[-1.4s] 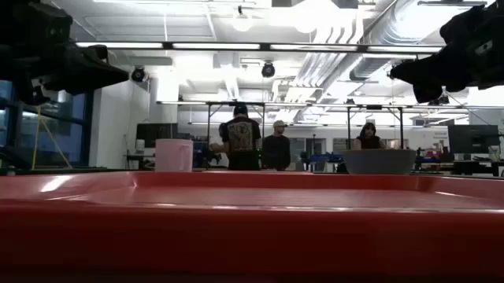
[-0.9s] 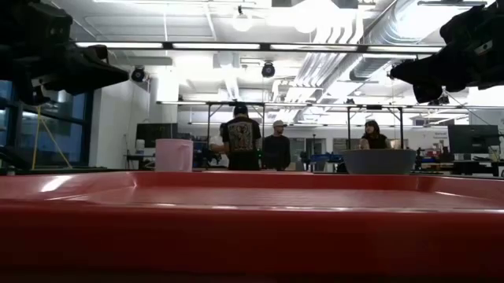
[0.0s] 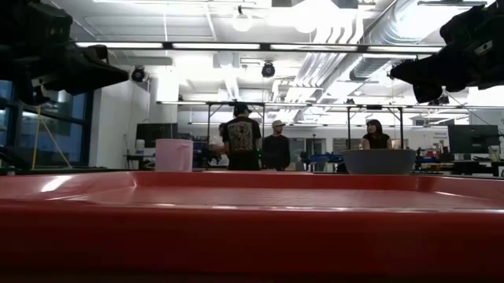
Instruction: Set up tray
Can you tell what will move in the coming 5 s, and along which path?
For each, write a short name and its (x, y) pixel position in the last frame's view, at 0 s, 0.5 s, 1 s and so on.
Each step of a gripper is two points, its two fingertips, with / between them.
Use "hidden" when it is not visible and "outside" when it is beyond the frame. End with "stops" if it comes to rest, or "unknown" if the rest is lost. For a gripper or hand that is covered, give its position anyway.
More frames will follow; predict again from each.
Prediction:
robot's left gripper: (127, 78)/(125, 78) (127, 77)/(125, 78) (127, 78)/(125, 76) (127, 77)/(126, 74) (129, 78)/(128, 76) (130, 74)/(129, 71) (135, 58)/(134, 56) (135, 58)/(134, 56) (132, 57)/(131, 55) (130, 57)/(128, 56) (126, 59)/(124, 58)
robot's right gripper: (394, 72)/(394, 72) (394, 72)/(394, 72) (394, 72)/(394, 72) (394, 71)/(394, 71) (394, 59)/(394, 59) (394, 34)/(394, 34) outside (300, 1)/(300, 1) (258, 22)/(268, 35) (213, 81)/(231, 93) (192, 118)/(211, 128)

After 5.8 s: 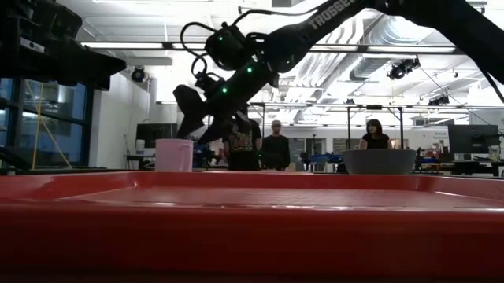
pink mug: (174, 157) (174, 157) (174, 157) (174, 157) (179, 157) (195, 157) (201, 146) (190, 113) (197, 41) (272, 7) (285, 2)
pink plate: (257, 175) (257, 175) (257, 175) (257, 175) (259, 175) (272, 175) (287, 175) stops
grey bowl: (380, 163) (380, 163) (380, 163) (380, 163) (380, 163) (385, 163) (393, 163) stops
robot's left gripper: (125, 66)/(123, 65) (125, 66)/(123, 65) (125, 66)/(123, 65) (125, 67)/(123, 66) (124, 70)/(122, 69) (124, 70)/(122, 69) (124, 70)/(122, 69) (124, 71)/(122, 70) (125, 71)/(123, 70) (126, 75)/(124, 75) (126, 76)/(124, 75)
robot's right gripper: (180, 138)/(198, 142) (180, 148)/(199, 153) (176, 148)/(194, 154) (175, 154)/(190, 159) (179, 154)/(185, 156) (182, 154)/(183, 155) (176, 144)/(176, 144) (166, 97)/(166, 97) (172, 19)/(172, 19) outside outside

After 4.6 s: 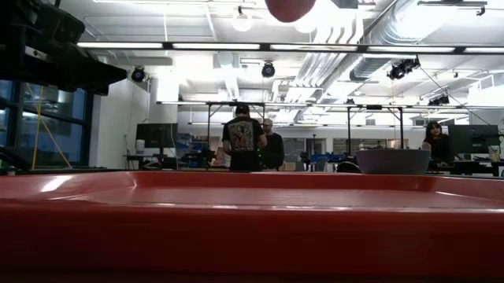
pink mug: (290, 2) (283, 2) (333, 77) (367, 132) (380, 151) (382, 151) (380, 153) (379, 154) (380, 155) (382, 155) (384, 156)
robot's right gripper: outside outside (337, 24)/(337, 24) (350, 104)/(350, 105) (358, 119)/(358, 119) (362, 121)/(363, 124) (372, 130)/(378, 147) (396, 151)/(404, 170) (381, 123)/(388, 143) (405, 133)/(413, 148) (413, 147)/(422, 160)

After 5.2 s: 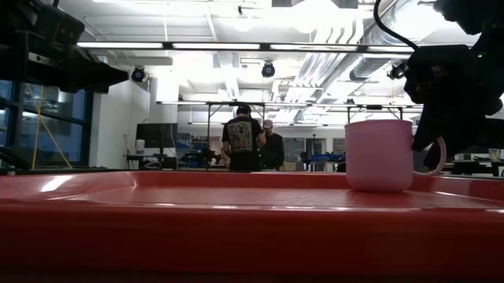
robot's left gripper: (127, 78)/(125, 77) (127, 78)/(125, 78) (127, 78)/(125, 78) (127, 78)/(125, 78) (127, 77)/(125, 77) (127, 77)/(125, 76) (128, 75)/(126, 74) (128, 75)/(126, 74) (131, 61)/(130, 60) stops
robot's right gripper: (415, 152)/(425, 163) (416, 140)/(425, 153) (421, 130)/(432, 146) (442, 131)/(456, 156) (434, 118)/(447, 140) (376, 60)/(388, 77) (370, 43)/(383, 58) (367, 42)/(380, 60) (365, 83)/(383, 98) (352, 115)/(372, 131) (358, 125)/(380, 143)

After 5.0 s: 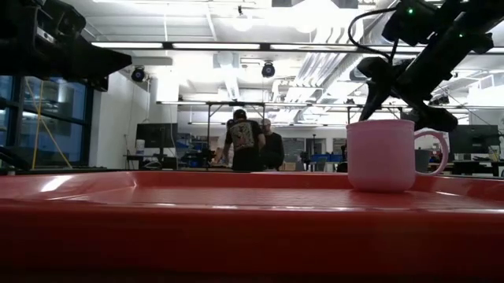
pink plate: (287, 175) (287, 175) (287, 175) (287, 175) (287, 175) (287, 175) (287, 175) (293, 172) (294, 171) (291, 168) (285, 165)
robot's right gripper: (358, 125)/(380, 143) (365, 141)/(388, 157) (366, 154)/(389, 172) (362, 163)/(384, 179) (340, 171)/(362, 185) (340, 173)/(360, 186) (346, 177)/(357, 184) (350, 180)/(352, 181) (350, 179)/(350, 179) (343, 173)/(343, 173) (335, 165)/(335, 165)

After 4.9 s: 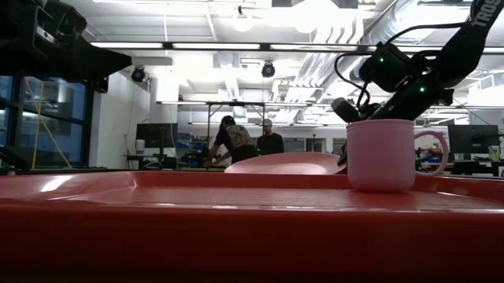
pink plate: (286, 166) (280, 162) (277, 155) (274, 148) (267, 139) (266, 92) hidden hidden hidden hidden hidden
robot's right gripper: (336, 167)/(336, 167) (328, 157)/(328, 157) (321, 137)/(321, 137) (309, 118)/(309, 118) (302, 109)/(302, 109) (301, 75)/(301, 75) (323, 6)/(323, 6) outside outside outside outside

